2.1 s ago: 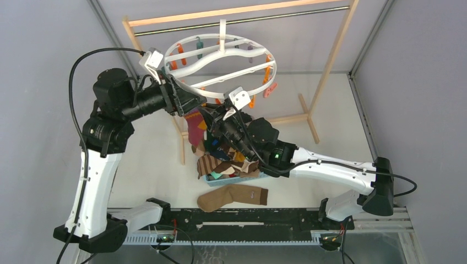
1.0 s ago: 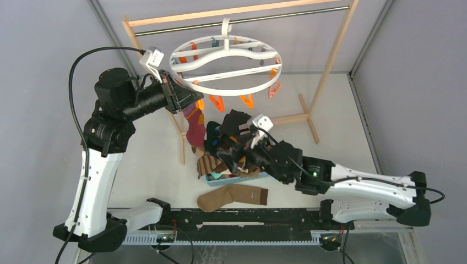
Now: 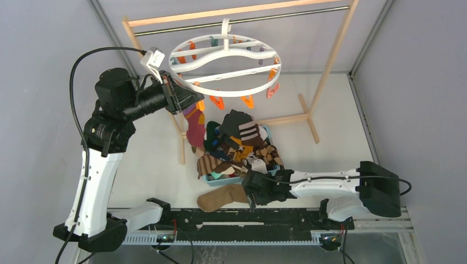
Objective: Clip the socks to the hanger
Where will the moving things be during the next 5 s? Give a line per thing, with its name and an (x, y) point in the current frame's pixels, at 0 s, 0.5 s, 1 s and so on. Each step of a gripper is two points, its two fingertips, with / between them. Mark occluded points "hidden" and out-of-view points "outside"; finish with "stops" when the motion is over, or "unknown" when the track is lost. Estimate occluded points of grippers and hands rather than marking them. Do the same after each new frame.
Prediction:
tan sock: (231, 196) (229, 196) (232, 193) (237, 175) (235, 161) (234, 162) (233, 163) (233, 164) (233, 161) (226, 157) (215, 151)
robot's right gripper: (251, 203)/(266, 197) (255, 201)/(260, 199) (257, 187)/(257, 187) (238, 155)/(238, 155) (239, 137)/(246, 128) (244, 131)/(257, 123) (238, 136)/(245, 134) (235, 135)/(238, 135) (233, 136)/(233, 136) (224, 138)/(224, 138) (213, 133)/(213, 133)

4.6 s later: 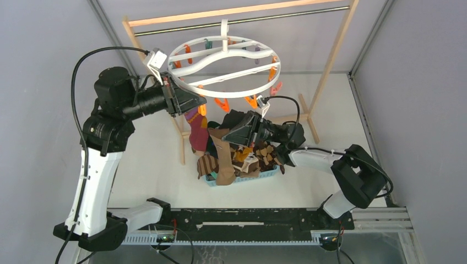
tan sock: (223, 156) (212, 149) (209, 144) (209, 142) (208, 141) (207, 140) (204, 135) (204, 134) (204, 135) (215, 138) (214, 135)
robot's left gripper: (204, 99)/(205, 99) (207, 100)/(207, 100) (207, 100)/(208, 100) (207, 100)/(207, 100) (207, 101)/(207, 101) (207, 101)/(207, 101) (207, 101)/(207, 101) (205, 100)/(206, 100) (200, 98)/(203, 101) (196, 97)/(207, 109) (189, 117)/(202, 127)
robot's right gripper: (221, 137)/(221, 137) (211, 131)/(211, 131) (209, 123)/(209, 123) (207, 121)/(207, 121) (208, 124)/(208, 124) (208, 120)/(208, 120) (208, 114)/(208, 114) (208, 112)/(208, 112) (206, 112)/(206, 112) (205, 111)/(205, 111) (206, 110)/(204, 109)

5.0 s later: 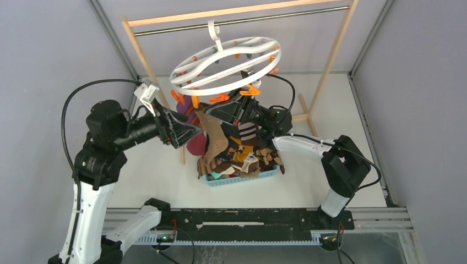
white round clip hanger: (225, 69) (225, 62) (225, 64) (226, 62) (224, 58) (225, 60) (225, 61) (224, 62) (216, 64) (209, 67) (207, 66)
maroon sock with purple cuff: (192, 126) (189, 124) (189, 121) (190, 117) (186, 108) (187, 110) (187, 110) (185, 111) (180, 117) (179, 125) (181, 122)
tan sock: (214, 135) (204, 136) (205, 136) (204, 134) (201, 131) (201, 134) (201, 133) (201, 133) (198, 134) stops
robot's left gripper: (189, 117)/(202, 127) (191, 117)/(201, 125) (195, 116)/(202, 122) (196, 117)/(200, 120) (183, 109)/(187, 111) (177, 113)/(181, 114) (176, 114)/(180, 116) (177, 114)/(180, 116) (183, 113)/(191, 116) (187, 106)/(196, 107) (190, 109)/(198, 109)
robot's right gripper: (206, 110)/(204, 109) (216, 126)/(213, 123) (216, 138)/(218, 136) (218, 133)/(224, 124) (199, 121)/(209, 112) (192, 119)/(205, 111) (195, 112)/(207, 104) (193, 108)/(196, 106) (189, 112)/(192, 110) stops

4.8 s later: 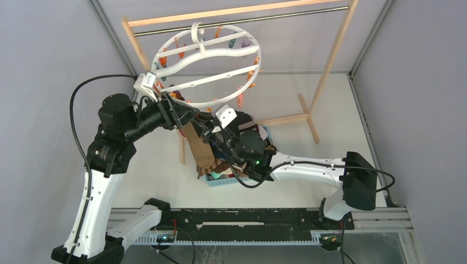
white round clip hanger: (207, 67) (209, 63) (213, 63) stops
tan sock: (197, 136) (196, 135) (196, 135) (196, 135) (196, 135) (196, 135) (195, 135) (192, 135) (186, 128) stops
dark brown sock with striped cuff: (250, 136) (250, 136) (250, 136) (250, 136) (250, 136) (250, 136) (250, 135) (256, 128) (270, 140) (272, 142) (236, 157)
mustard yellow sock: hidden hidden (240, 150) (240, 150) (240, 150) (240, 150) (240, 149) (236, 142) (234, 136) stops
dark grey sock: (235, 123) (235, 123) (235, 123) (235, 123) (235, 123) (234, 122) (233, 122) (226, 121) (221, 117) stops
robot's right gripper: (188, 114)/(191, 112) (188, 115)/(193, 111) (225, 131)/(245, 119) (252, 137)/(267, 133) (237, 136)/(249, 133) (238, 128)/(248, 126) (244, 126)/(244, 126) (257, 119)/(257, 119) (274, 120)/(274, 120) (271, 120)/(271, 120) (220, 140)/(220, 140)

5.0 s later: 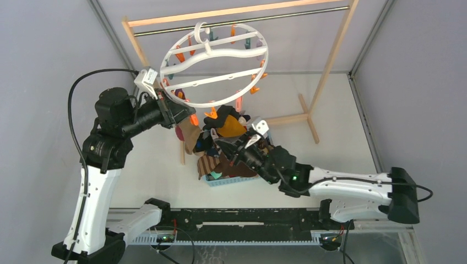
dark brown sock with striped cuff: (232, 158) (214, 155) (209, 153) (208, 154) (206, 152) (205, 147) (204, 147) (205, 148) (206, 150) (203, 145) (202, 142)
robot's left gripper: (193, 109)/(193, 109) (190, 108)/(190, 108) (190, 107)/(190, 107) (190, 107)/(190, 107) (191, 107)/(191, 107) (190, 106)/(190, 106) (185, 106)/(193, 107) (175, 114)/(191, 118) (193, 143)/(204, 150) (190, 137)/(195, 139) (189, 137)/(194, 139)
robot's right gripper: (216, 140)/(216, 140) (199, 132)/(199, 132) (196, 130)/(196, 130) (195, 129)/(195, 129) (196, 124)/(196, 124) (197, 119)/(197, 119) (196, 120)/(196, 120) (195, 122)/(196, 121) (191, 122)/(193, 120) (216, 122)/(224, 116) (219, 121)/(230, 113)

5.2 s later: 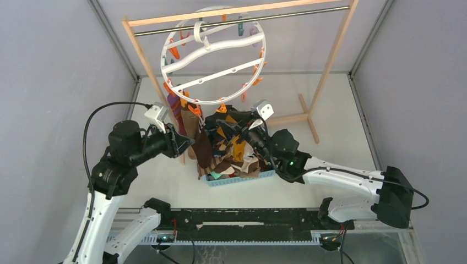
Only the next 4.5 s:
white round clip hanger: (213, 58) (213, 59) (214, 62) (213, 65) (210, 69) (212, 71) (227, 70) (222, 71) (213, 70) (206, 69)
maroon sock with purple cuff: (179, 111) (178, 109) (179, 111) (180, 115) (178, 118) (180, 116) (192, 107) (186, 106) (182, 108) (180, 109)
dark brown sock with striped cuff: (202, 142) (201, 142) (200, 142) (197, 143) (195, 141) (195, 138) (200, 131) (197, 131) stops
robot's left gripper: (189, 137)/(194, 139) (186, 135)/(190, 137) (184, 134)/(188, 136) (187, 122)/(195, 126) (196, 117)/(205, 126) (197, 116)/(207, 126) (208, 109)/(214, 117) (210, 111)/(212, 116) (207, 113)/(209, 115) (202, 114)/(204, 115)
robot's right gripper: (218, 120)/(228, 112) (211, 116)/(221, 109) (214, 111)/(217, 109) (206, 121)/(208, 119) (202, 130)/(204, 128) (201, 131)/(202, 129) (200, 129)/(201, 127) (199, 129)/(199, 127) (198, 133)/(199, 129) (224, 137)/(232, 126)

